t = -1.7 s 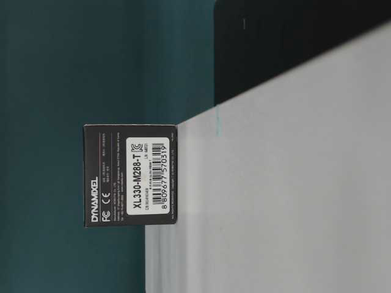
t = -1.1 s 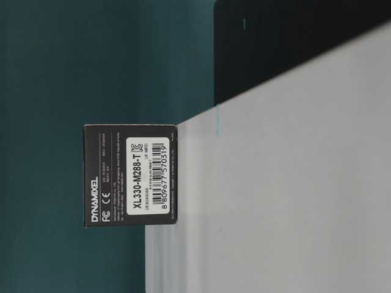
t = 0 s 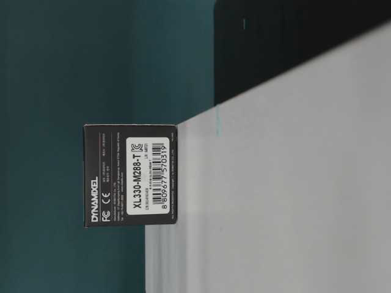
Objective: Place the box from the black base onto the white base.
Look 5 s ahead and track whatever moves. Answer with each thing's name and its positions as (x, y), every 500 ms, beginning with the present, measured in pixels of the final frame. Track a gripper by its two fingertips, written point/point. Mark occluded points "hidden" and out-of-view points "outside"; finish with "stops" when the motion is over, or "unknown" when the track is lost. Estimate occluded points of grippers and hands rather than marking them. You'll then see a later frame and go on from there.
black Dynamixel box: hidden hidden hidden hidden hidden hidden hidden (336, 2) (336, 2) (330, 3) (318, 5)

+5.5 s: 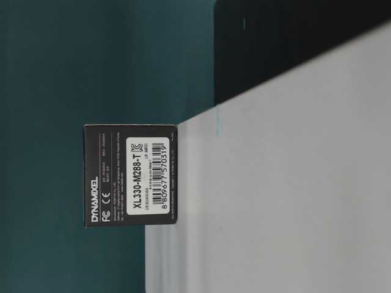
black Dynamixel box: hidden (79, 7) (50, 25) (44, 109) (83, 159) (124, 185) (135, 183) (135, 179) stops
black robot gripper: outside outside (66, 17)/(64, 40) (92, 96)/(89, 103) (140, 145)/(131, 142) (184, 168)/(169, 159) (208, 165)/(177, 154) (221, 164)/(172, 149) outside outside outside

